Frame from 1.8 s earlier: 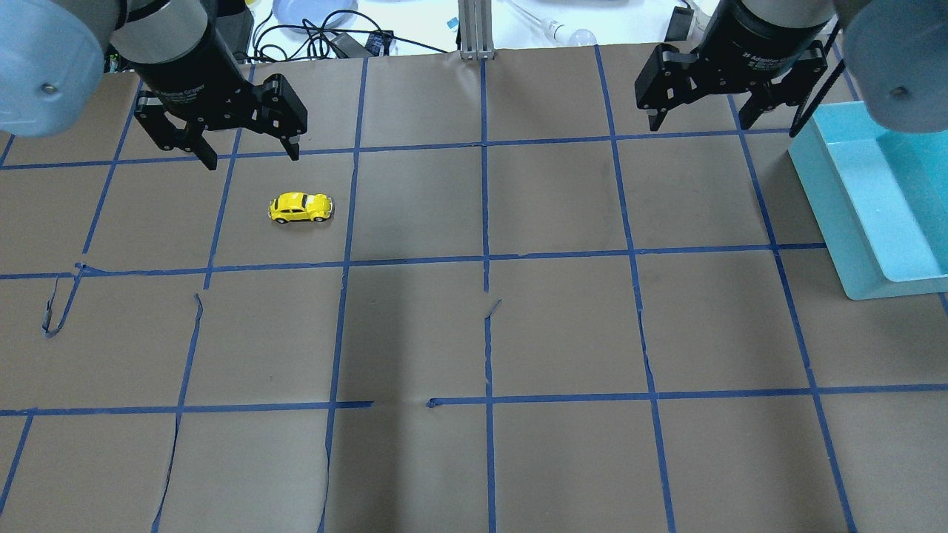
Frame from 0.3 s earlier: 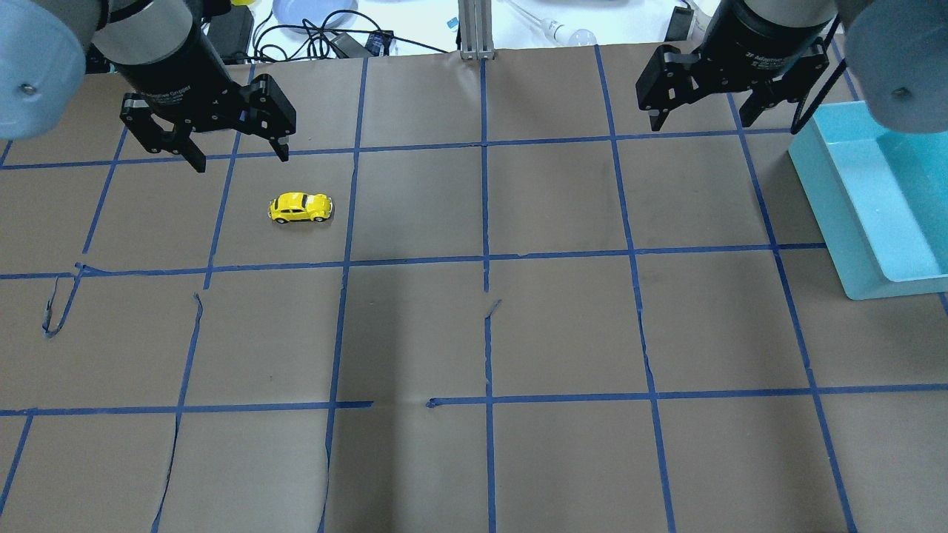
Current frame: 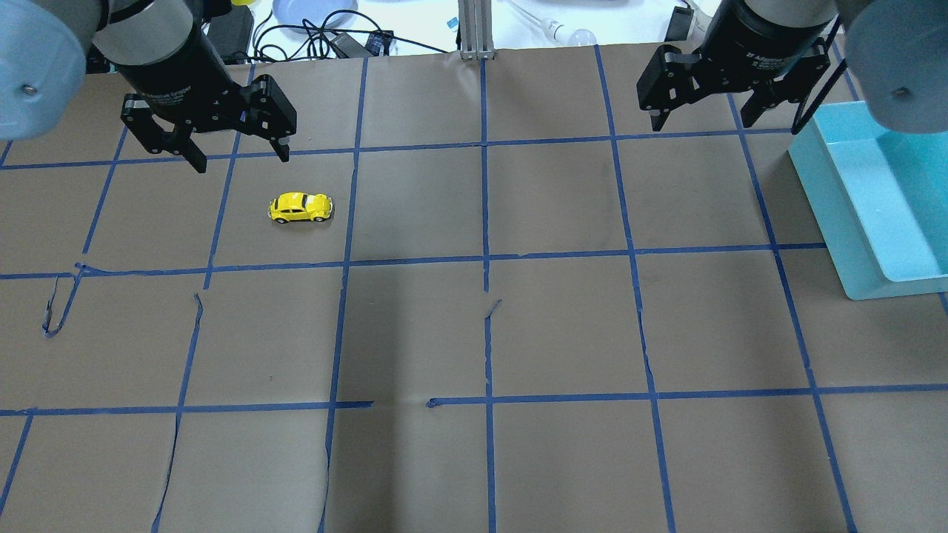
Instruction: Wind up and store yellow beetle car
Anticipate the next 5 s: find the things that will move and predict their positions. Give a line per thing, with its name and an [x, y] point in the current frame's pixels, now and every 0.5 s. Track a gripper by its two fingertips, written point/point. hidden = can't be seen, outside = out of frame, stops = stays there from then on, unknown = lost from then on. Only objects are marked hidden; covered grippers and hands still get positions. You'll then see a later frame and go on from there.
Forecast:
robot's left gripper: [208, 167]/[283, 155] [207, 169]/[283, 157] [207, 169]/[282, 158] [206, 164]/[279, 151] [204, 176]/[268, 147] [224, 199]/[265, 153] [256, 209]/[281, 163] [277, 216]/[294, 172] [287, 223]/[301, 181] [293, 222]/[303, 189] [294, 208]/[300, 188]

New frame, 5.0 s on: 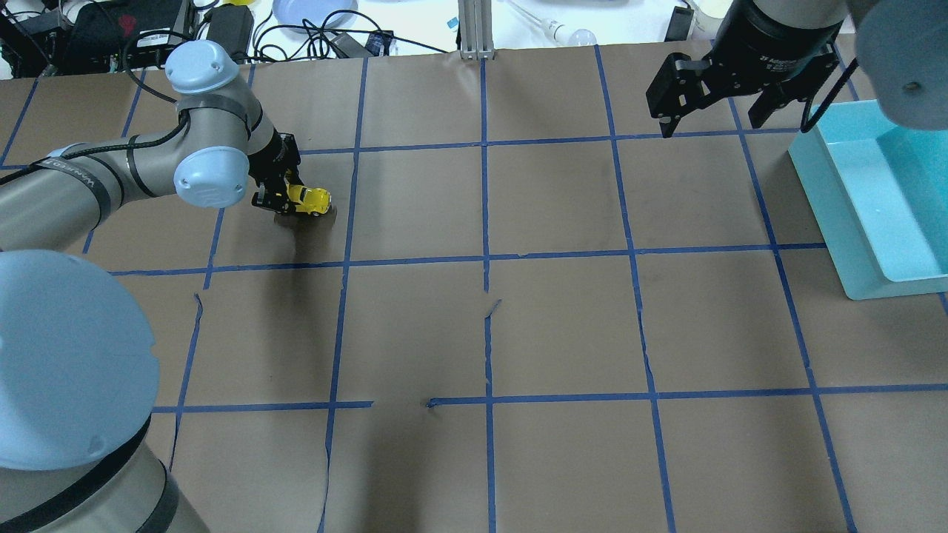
yellow beetle toy car: [301, 200] [334, 197] [367, 195] [363, 198] [345, 203] [306, 204] [261, 209] [255, 217] [365, 224] [642, 249] [759, 268]
robot's left gripper: [294, 209]/[300, 188] [342, 200]/[345, 180] [373, 205]/[374, 185] [361, 210]/[362, 190] [340, 212]/[343, 192] [306, 213]/[310, 193] [254, 220]/[260, 200] [215, 224]/[225, 195] [211, 197]/[232, 152] [163, 165]/[215, 129] [151, 132]/[217, 104]

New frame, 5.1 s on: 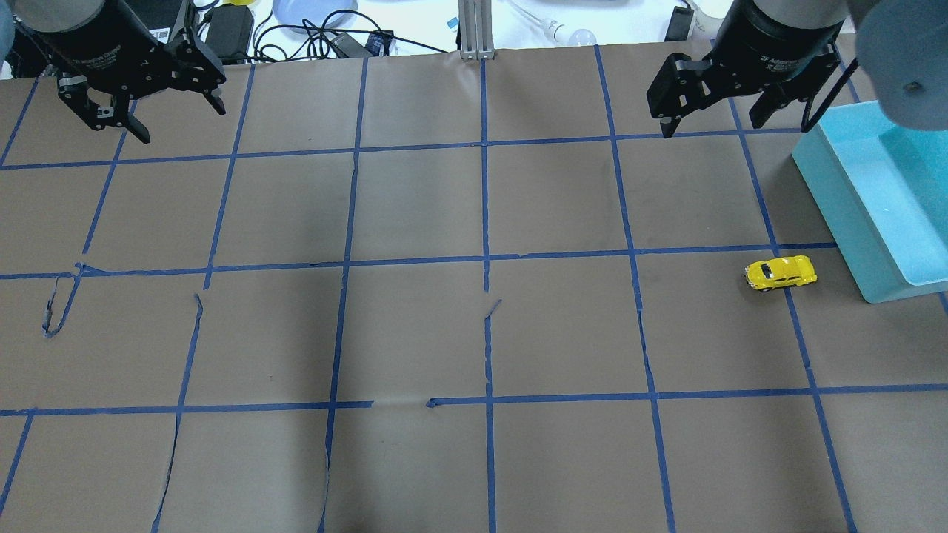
yellow beetle toy car: [781, 272] [781, 272] [781, 272] [781, 272] [781, 272] [781, 272] [785, 266] [796, 252] [829, 206] [883, 152] [906, 169]
robot's left gripper: [151, 137]/[219, 110] [160, 142]/[231, 132] [195, 139]/[269, 141] [200, 148]/[275, 151] [197, 163]/[272, 166] [193, 165]/[268, 167] stops
robot's right gripper: [668, 129]/[749, 122] [665, 143]/[744, 131] [692, 182]/[740, 148] [780, 208]/[787, 163] [799, 242]/[780, 194] [801, 281]/[777, 234] [792, 292]/[773, 246] [793, 273]/[785, 251] [840, 214]/[831, 191] [900, 156]/[887, 134] [918, 176]/[905, 155]

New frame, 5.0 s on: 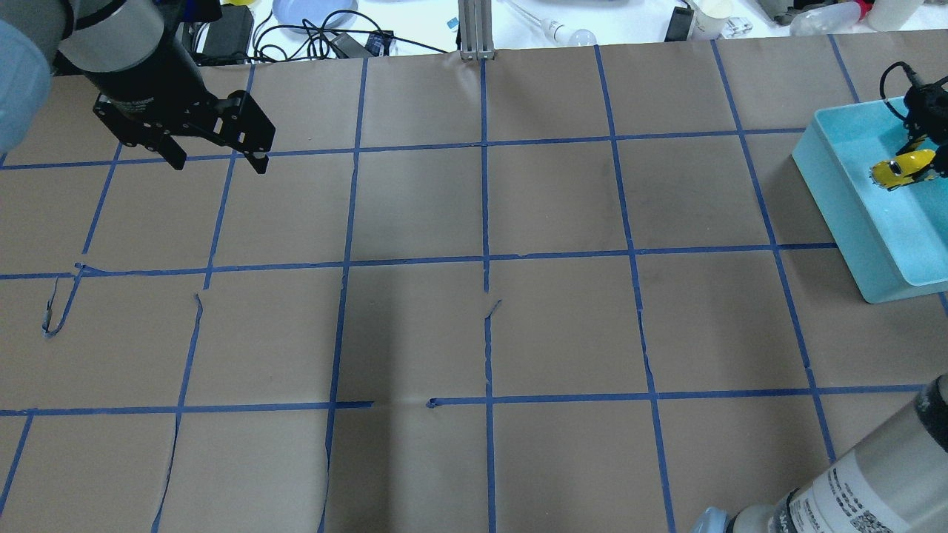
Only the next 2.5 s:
yellow beetle toy car: [907, 169] [897, 192] [893, 201] stops
robot's right gripper: [919, 175]/[905, 155] [903, 204]/[891, 185] [927, 198]/[905, 163] [924, 179]/[906, 134] [769, 153]/[783, 106] [646, 152]/[690, 110]

